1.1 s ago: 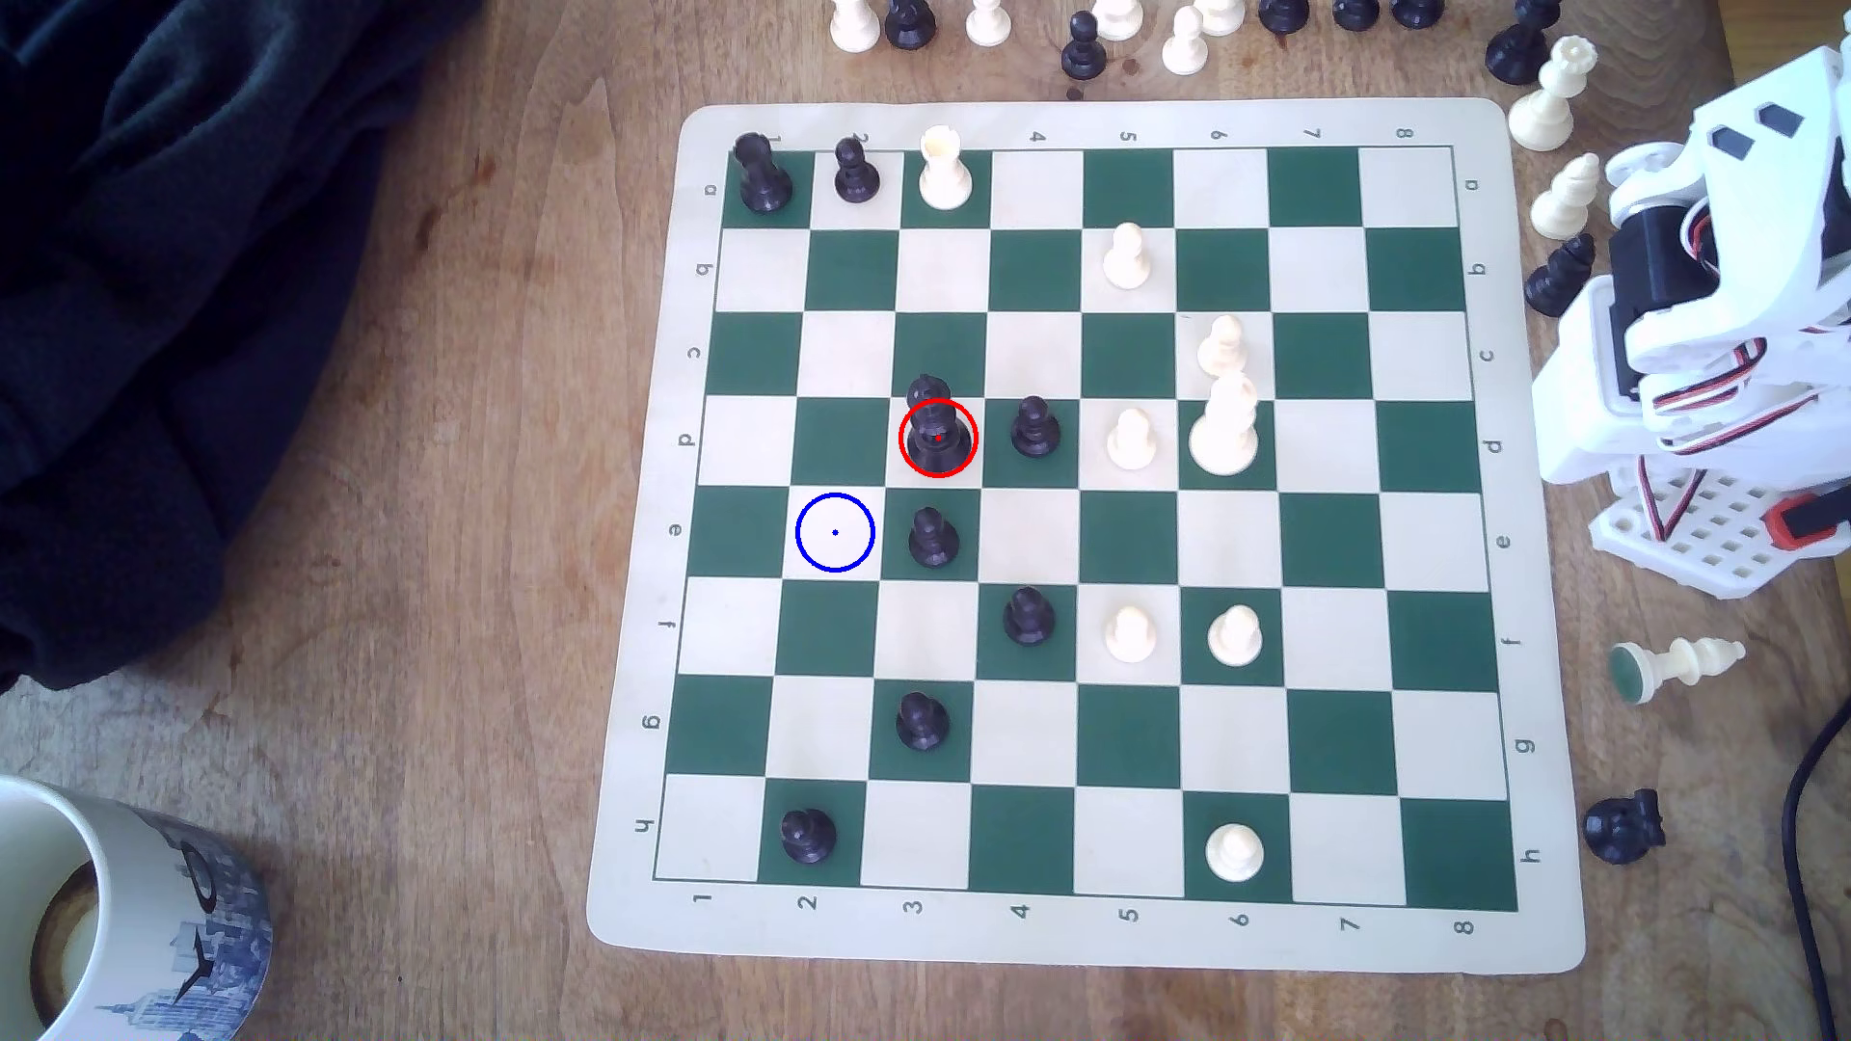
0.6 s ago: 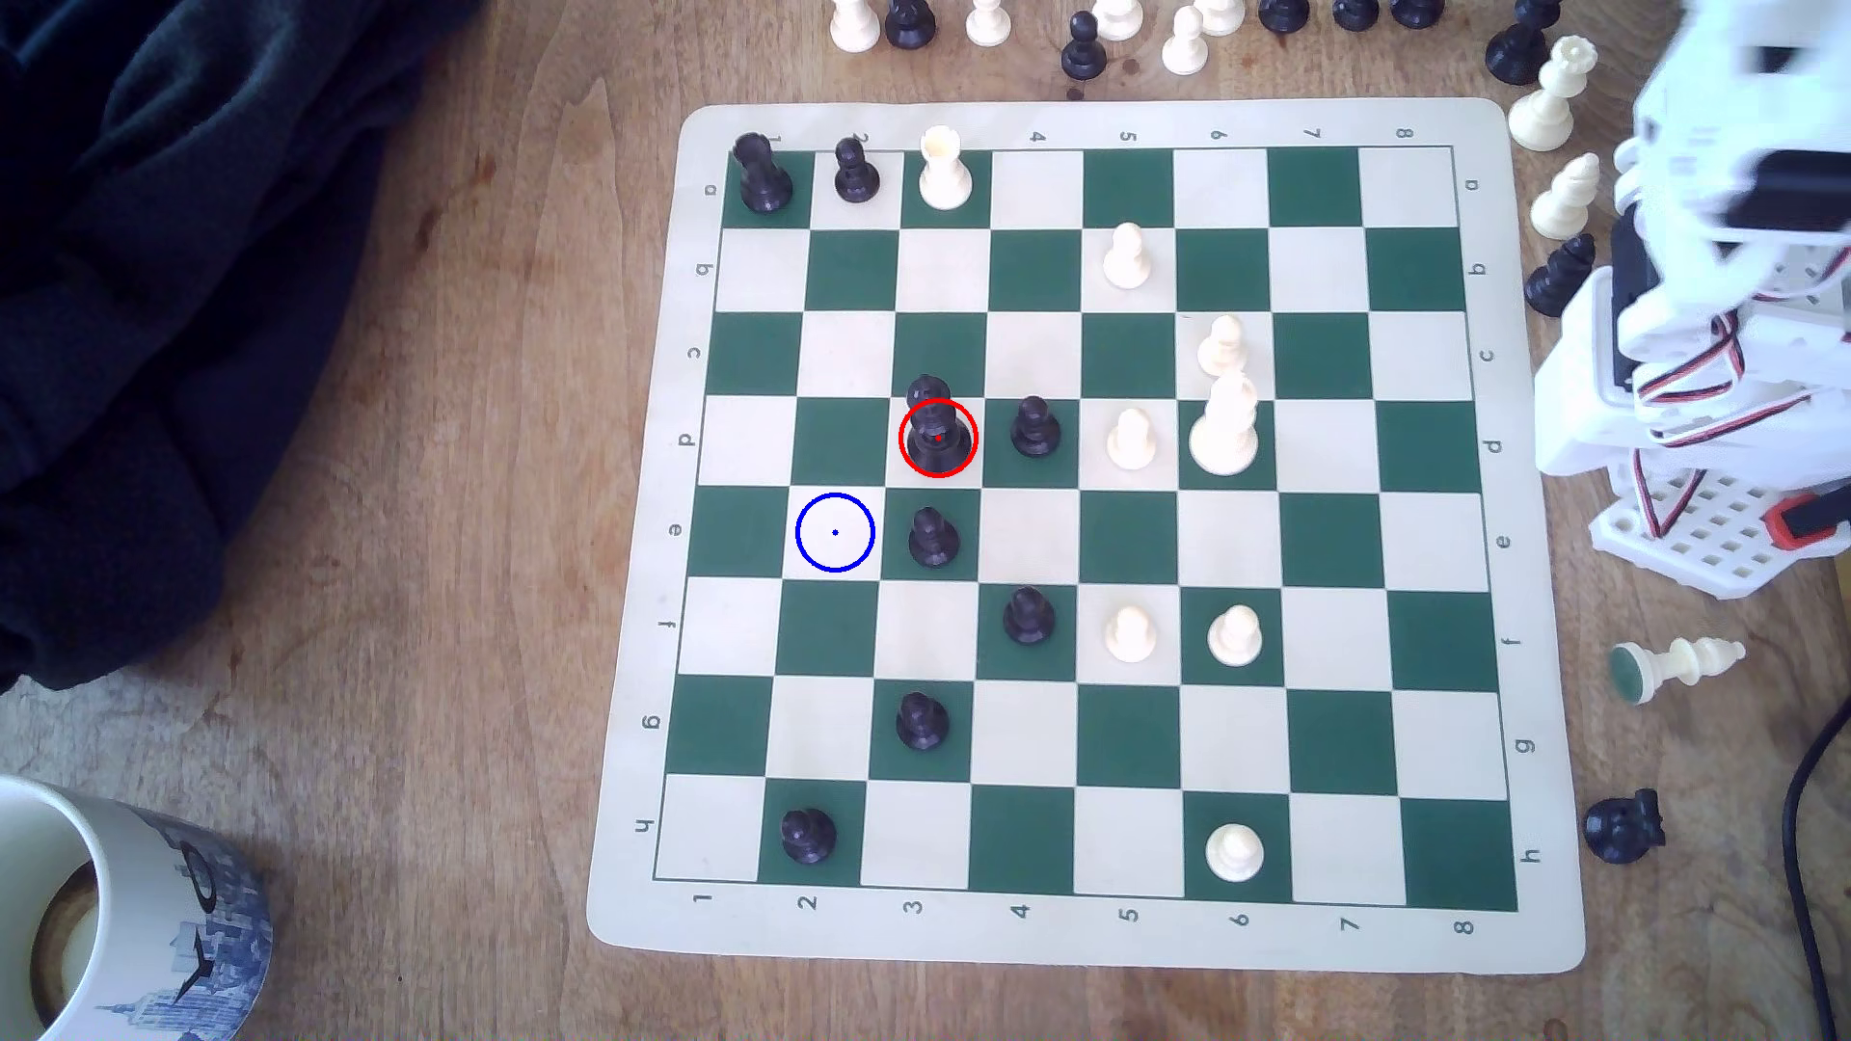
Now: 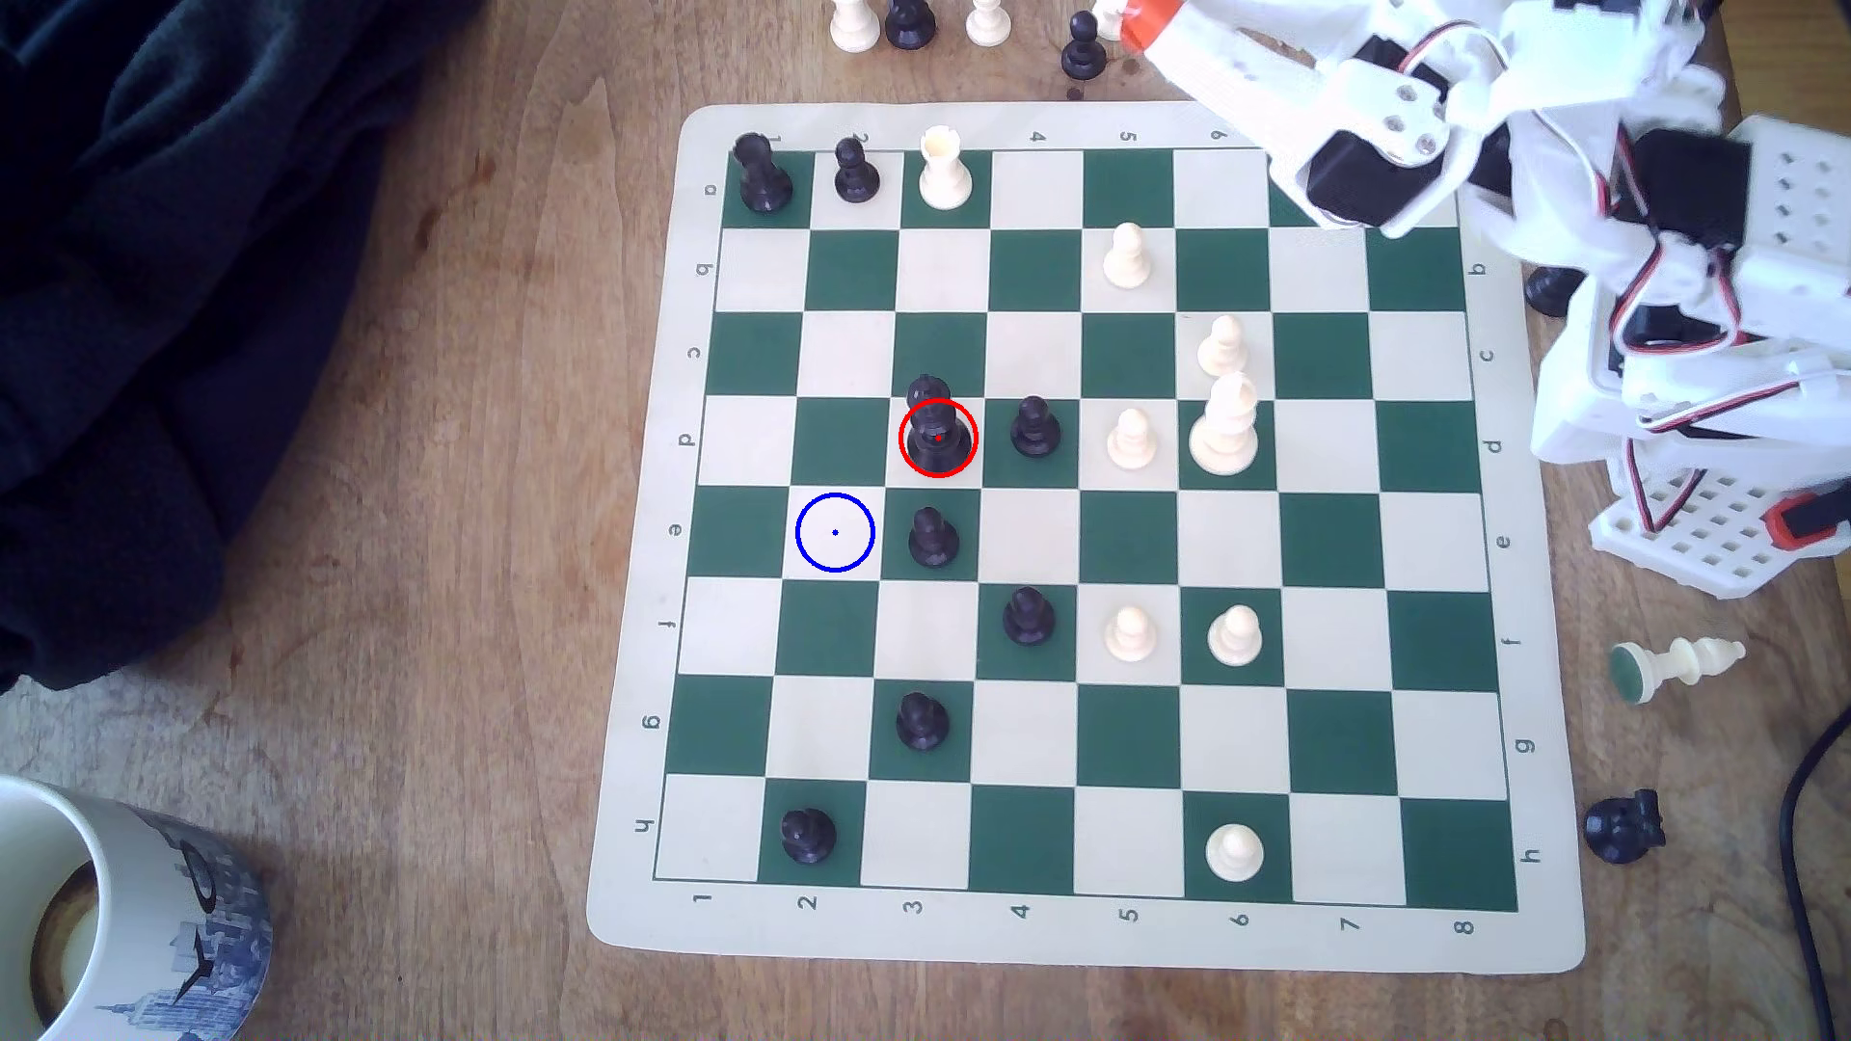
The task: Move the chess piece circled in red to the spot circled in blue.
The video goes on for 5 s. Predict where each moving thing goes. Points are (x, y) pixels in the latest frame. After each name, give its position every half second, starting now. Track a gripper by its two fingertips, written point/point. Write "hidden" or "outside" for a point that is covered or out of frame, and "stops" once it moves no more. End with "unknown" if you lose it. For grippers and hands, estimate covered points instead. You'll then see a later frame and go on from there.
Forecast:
black chess king: (934, 425) (934, 425) (934, 425) (934, 425) (934, 425) (934, 425) (925, 426) (913, 427) (902, 428) (852, 444) (818, 488)
gripper: (1098, 11)/(1098, 11) (955, 168)/(955, 168) (932, 276)/(933, 271) (944, 347)/(965, 302) (932, 401)/(954, 351) (921, 416)/(943, 366) (915, 435)/(934, 389) (901, 433)/(912, 409) (875, 424)/(884, 402) (843, 456)/(850, 433) (783, 494)/(789, 470)

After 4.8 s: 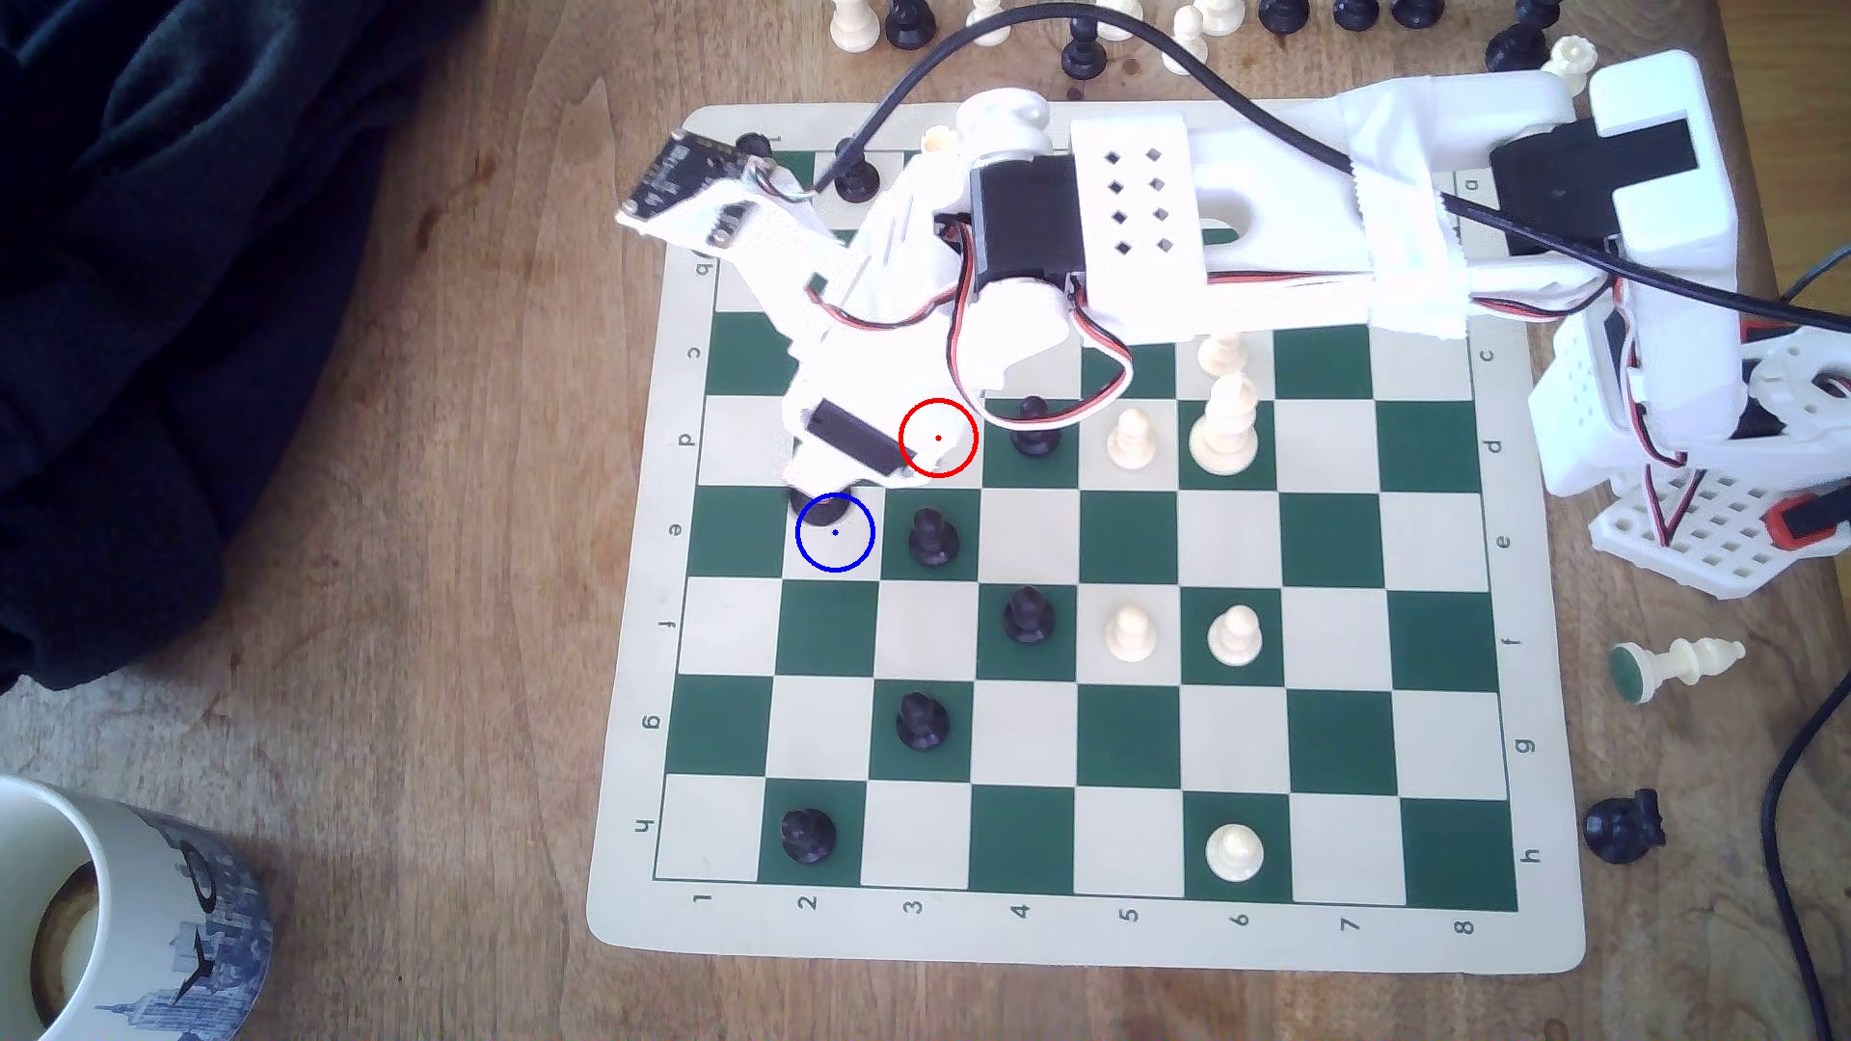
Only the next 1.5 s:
black chess king: (816, 480) (821, 500) (825, 509) (829, 517)
gripper: (805, 486)/(811, 461) (798, 509)/(804, 485) (808, 530)/(814, 506) (811, 534)/(817, 511)

